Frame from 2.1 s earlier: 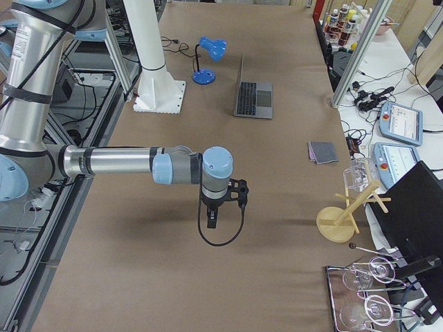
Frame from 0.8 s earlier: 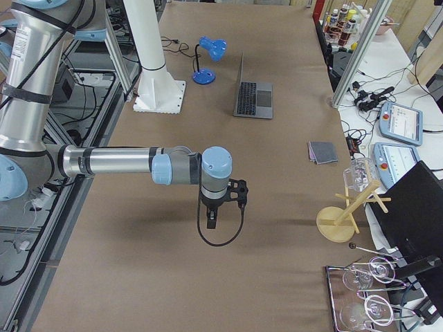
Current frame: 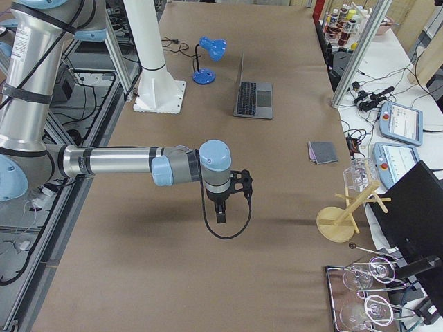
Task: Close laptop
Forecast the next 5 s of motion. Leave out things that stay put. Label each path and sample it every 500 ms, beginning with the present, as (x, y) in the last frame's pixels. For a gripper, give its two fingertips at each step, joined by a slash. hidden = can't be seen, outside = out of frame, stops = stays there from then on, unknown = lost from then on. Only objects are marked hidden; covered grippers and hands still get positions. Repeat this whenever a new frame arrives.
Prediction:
robot's left gripper: outside outside outside (266, 3)/(259, 6) (254, 18)/(250, 18) (239, 28)/(239, 28) (231, 37)/(231, 37) (232, 50)/(232, 50) (232, 57)/(232, 57) stops
robot's right gripper: (220, 196)/(222, 219) (227, 187)/(232, 209) (232, 173)/(238, 195) (232, 145)/(234, 166) (223, 127)/(223, 138) (214, 113)/(214, 113) (215, 97)/(215, 97) (217, 87)/(217, 87) (218, 83)/(218, 83) (228, 85)/(228, 85) (235, 86)/(235, 86)

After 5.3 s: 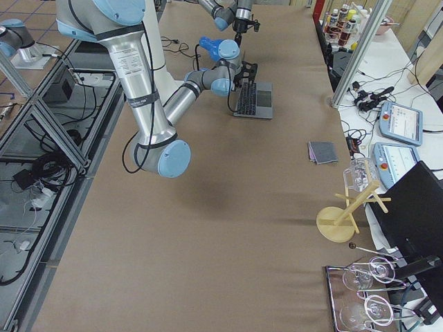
robot's left gripper: (234, 60)/(234, 60) (240, 61)/(240, 61) (250, 63)/(250, 63) (259, 67)/(259, 67) (265, 72)/(265, 72) (269, 80)/(269, 80) (269, 80)/(269, 80) (267, 70)/(267, 71) (267, 43)/(264, 47) (267, 15)/(262, 21) outside/(256, 3)
robot's right gripper: (239, 86)/(239, 86) (243, 88)/(243, 88) (250, 90)/(250, 90) (256, 97)/(256, 97) (261, 105)/(261, 105) (264, 113)/(264, 113) (267, 113)/(267, 113) (272, 115)/(272, 115) (278, 131)/(277, 138) (274, 162)/(275, 179) (259, 205)/(262, 226)

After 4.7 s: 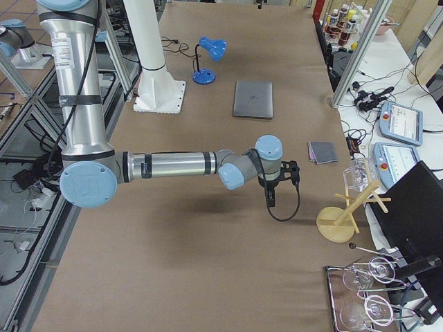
robot's left gripper: (266, 5)/(260, 11) outside outside stops
robot's right gripper: (268, 183)/(270, 203) (252, 219)/(255, 242) (237, 222)/(239, 246) (219, 225)/(219, 250) (214, 228)/(213, 253) stops

